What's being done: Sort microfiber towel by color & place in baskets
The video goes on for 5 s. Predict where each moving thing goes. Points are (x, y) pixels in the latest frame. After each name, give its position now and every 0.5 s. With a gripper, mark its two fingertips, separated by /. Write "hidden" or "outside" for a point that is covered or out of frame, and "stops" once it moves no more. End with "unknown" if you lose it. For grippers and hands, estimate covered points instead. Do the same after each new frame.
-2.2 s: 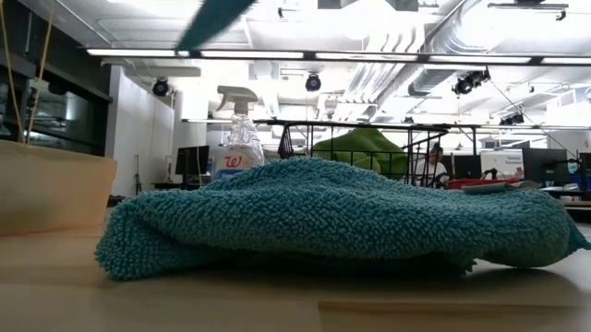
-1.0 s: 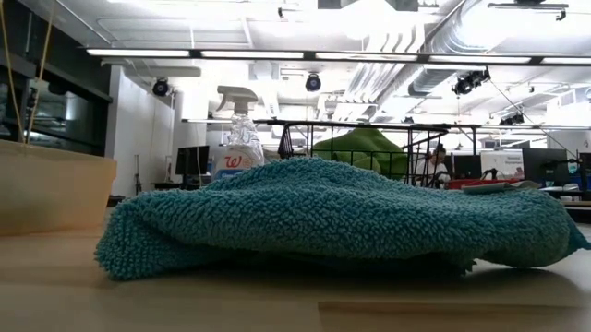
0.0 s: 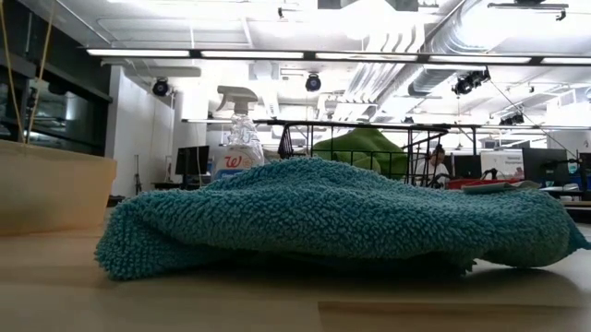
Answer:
teal microfiber towel: hidden hidden (48, 3) (32, 40) (16, 77) (8, 106) (27, 107) (31, 125) (18, 153) stops
robot's left gripper: outside outside outside outside (38, 35)/(38, 35) outside outside (4, 35)/outside (12, 113)/outside (226, 72)/(199, 46) (297, 177)/(256, 158)
robot's right gripper: outside outside outside outside outside outside outside outside outside outside/(373, 3) outside/(385, 9)

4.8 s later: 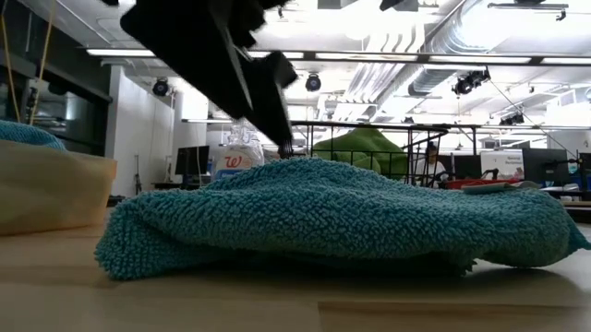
teal microfiber towel: (334, 221) (327, 232) (220, 132) (144, 141) (67, 150) hidden hidden hidden (46, 157) stops
beige fabric basket: (44, 188) (44, 188) (44, 188) (44, 188) (44, 188) (49, 188) (57, 189) (61, 189) stops
robot's left gripper: (281, 135)/(245, 110) (274, 247)/(236, 257) (206, 130)/(205, 130) (60, 1)/(60, 1) outside outside outside outside (47, 61)/(41, 19) (206, 24)/(204, 10) (179, 48)/(179, 48)
robot's right gripper: outside/(382, 9) outside/(385, 10) outside/(387, 8) outside/(387, 9) (371, 25)/(393, 32) (369, 33)/(391, 40) (369, 36)/(390, 42) (361, 23)/(382, 32) (354, 3)/(376, 15) outside/(358, 5) (387, 28)/(389, 30)

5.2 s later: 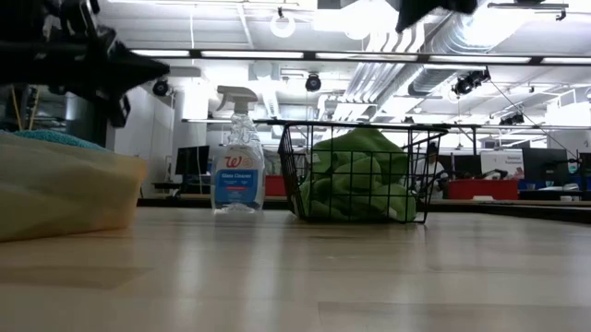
robot's left gripper: (171, 67)/(171, 66) (168, 79)/(168, 79) stops
robot's right gripper: (397, 31)/(398, 31) (429, 57)/(429, 57) (442, 66)/(442, 66) (444, 106)/(444, 106) stops

